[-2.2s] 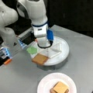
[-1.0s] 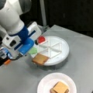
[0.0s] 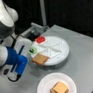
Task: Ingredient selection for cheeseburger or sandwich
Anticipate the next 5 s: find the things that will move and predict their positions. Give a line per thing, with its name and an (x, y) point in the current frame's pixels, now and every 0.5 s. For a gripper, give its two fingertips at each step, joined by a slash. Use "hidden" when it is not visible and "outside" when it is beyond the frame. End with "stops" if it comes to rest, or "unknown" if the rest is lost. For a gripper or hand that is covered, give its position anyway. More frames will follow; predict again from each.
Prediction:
brown bread slice: (40, 59) (40, 59) (40, 59) (40, 59) (40, 59) (40, 59) (40, 59) (40, 59) (40, 59) (39, 58) (36, 57)
robot gripper: (33, 51)/(26, 66) (33, 56)/(29, 70) (35, 55)/(31, 70) (35, 56)/(32, 70) (37, 55)/(34, 69) (38, 54)/(36, 68) (38, 54)/(36, 66) (38, 55)/(36, 64) (37, 57)/(37, 62) (36, 58)/(35, 60) (32, 57)/(32, 58)

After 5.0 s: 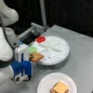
brown bread slice: (36, 57) (35, 55) (37, 59) (44, 67) (50, 74) (52, 77) (54, 79) (56, 83) (57, 85) (57, 87) (57, 88)
robot gripper: (32, 57)/(32, 58) (30, 54)/(30, 57) (32, 57)/(32, 59) (40, 66)/(39, 68) (45, 72)/(45, 74) (48, 76)/(48, 78) (50, 78)/(50, 80) (52, 81)/(51, 83) (53, 84)/(52, 85) (53, 85)/(53, 87) (53, 86)/(53, 87)

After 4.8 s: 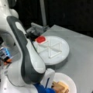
brown bread slice: (57, 87) (57, 88) (59, 88) (60, 88) (60, 88) (60, 88) (60, 88) stops
robot gripper: (53, 85)/(53, 87) (53, 86)/(53, 88) (56, 86)/(55, 87) (57, 86)/(56, 87) (57, 86)/(56, 88) (57, 86)/(56, 88) (58, 80)/(54, 91) (58, 79)/(53, 91) (57, 78)/(52, 91) (57, 73)/(50, 88) (58, 65)/(48, 81)

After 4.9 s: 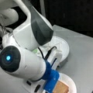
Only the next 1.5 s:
robot gripper: (59, 67)/(49, 83) (56, 56)/(45, 71) (54, 46)/(41, 60) (50, 37)/(37, 50)

